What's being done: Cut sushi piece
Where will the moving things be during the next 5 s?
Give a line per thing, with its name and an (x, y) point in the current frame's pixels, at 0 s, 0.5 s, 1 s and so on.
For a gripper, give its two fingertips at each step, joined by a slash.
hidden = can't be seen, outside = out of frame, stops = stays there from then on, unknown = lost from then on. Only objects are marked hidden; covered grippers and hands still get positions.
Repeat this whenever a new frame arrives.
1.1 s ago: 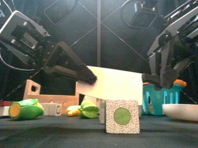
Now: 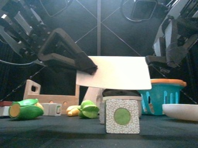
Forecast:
wooden toy cleaver with black handle: (117, 72) (121, 80) (118, 78) (118, 81) (117, 81) (115, 79) (115, 79) (115, 79) (114, 81) (114, 81) (114, 87)
left gripper: (96, 70)/(94, 71) (99, 80)/(97, 80) (97, 78)/(94, 78) (97, 78)/(94, 79) (96, 79)/(93, 79) (94, 76)/(92, 77) (94, 77)/(92, 78) (94, 77)/(92, 78) (94, 78)/(92, 78) (93, 78)/(91, 78) (93, 86)/(91, 86)
right gripper: (172, 66)/(163, 69) (177, 71)/(168, 75) (174, 71)/(166, 74) (174, 76)/(166, 79) (173, 75)/(164, 78) (171, 73)/(162, 77) (170, 74)/(162, 77) (171, 74)/(162, 77) (171, 77)/(162, 80) (171, 76)/(162, 79) (171, 80)/(162, 84)

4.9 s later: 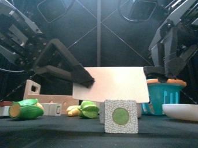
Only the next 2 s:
wooden toy cleaver with black handle: (115, 84) (113, 101) (113, 104) (115, 95) (117, 88)
left gripper: (93, 82)/(91, 83) (91, 100)/(89, 99) (90, 102)/(88, 101) (89, 93)/(87, 93) (89, 86)/(87, 86)
right gripper: (170, 77)/(162, 80) (172, 95)/(163, 97) (177, 98)/(167, 100) (183, 90)/(172, 92) (189, 83)/(177, 86)

